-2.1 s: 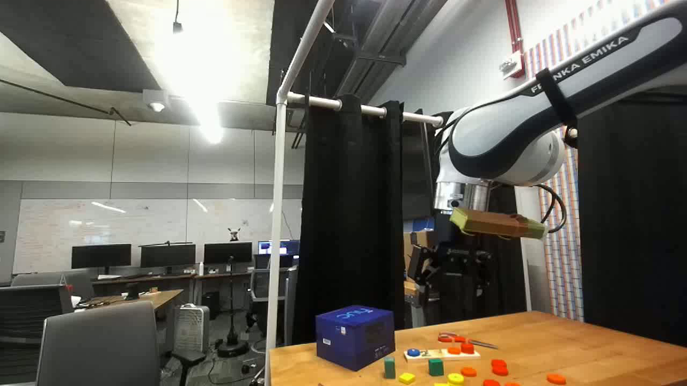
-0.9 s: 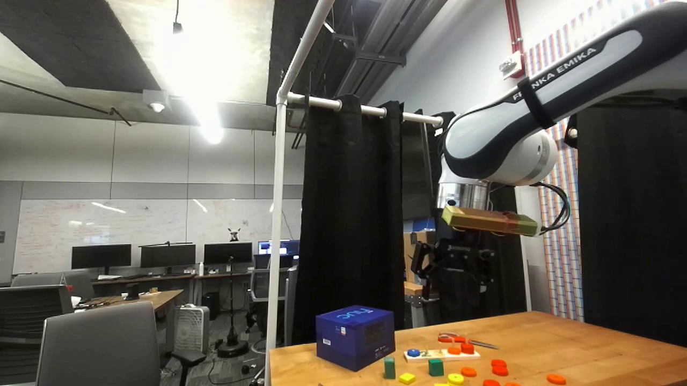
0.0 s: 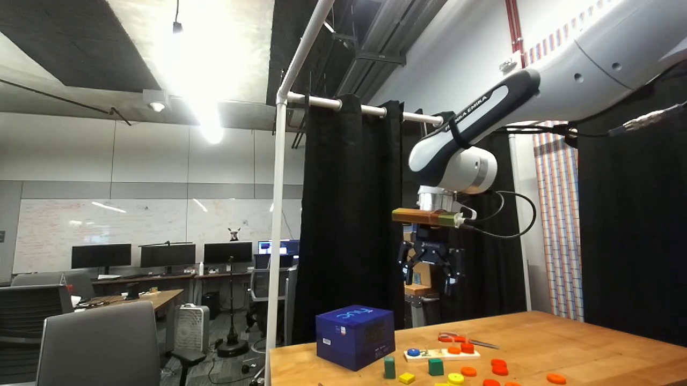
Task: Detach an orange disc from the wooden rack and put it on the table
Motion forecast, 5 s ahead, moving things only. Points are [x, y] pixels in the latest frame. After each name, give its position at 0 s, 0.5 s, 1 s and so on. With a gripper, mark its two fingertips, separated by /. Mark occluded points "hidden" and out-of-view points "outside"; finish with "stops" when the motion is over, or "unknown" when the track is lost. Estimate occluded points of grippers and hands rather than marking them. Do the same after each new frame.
gripper: [447, 293]/[411, 285] [460, 300]/[432, 291] [457, 303]/[440, 295] [441, 309]/[437, 299] [445, 326]/[442, 315] [464, 340]/[458, 329] [472, 347]/[465, 336] [470, 347]/[462, 336] [471, 347]/[463, 337] [470, 348]/[466, 343] [471, 347]/[467, 342]

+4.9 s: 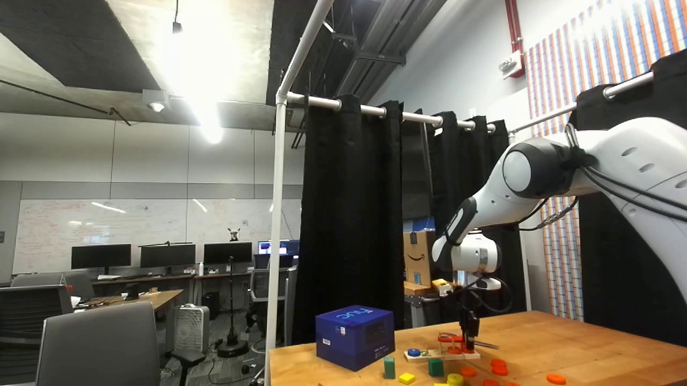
orange disc: [467, 346] [471, 336] [475, 322] [492, 332] [509, 351] [515, 360] [518, 365] stops
gripper: [470, 347]/[466, 343] [473, 339]/[469, 334] [476, 322]/[472, 317] [496, 332]/[491, 328] [515, 355]/[511, 349] [519, 368]/[516, 360] [523, 369]/[519, 361] [527, 361]/[517, 345] [528, 324]/[503, 312] [543, 284]/[500, 279] [572, 279]/[514, 281]

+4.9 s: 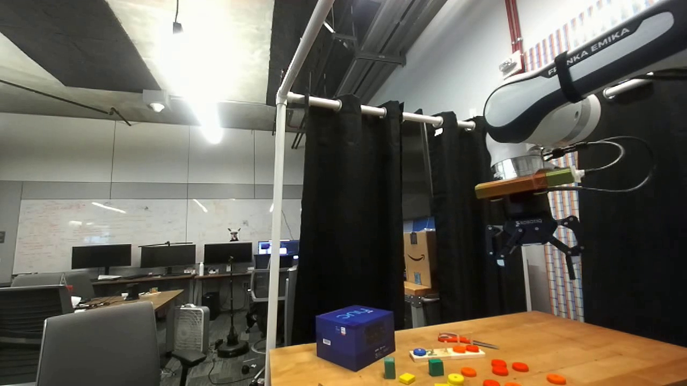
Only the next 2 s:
gripper: [570, 278]/[513, 278] [578, 287]/[519, 295] [576, 279]/[527, 295] [557, 262]/[521, 270] [550, 263]/[513, 262]

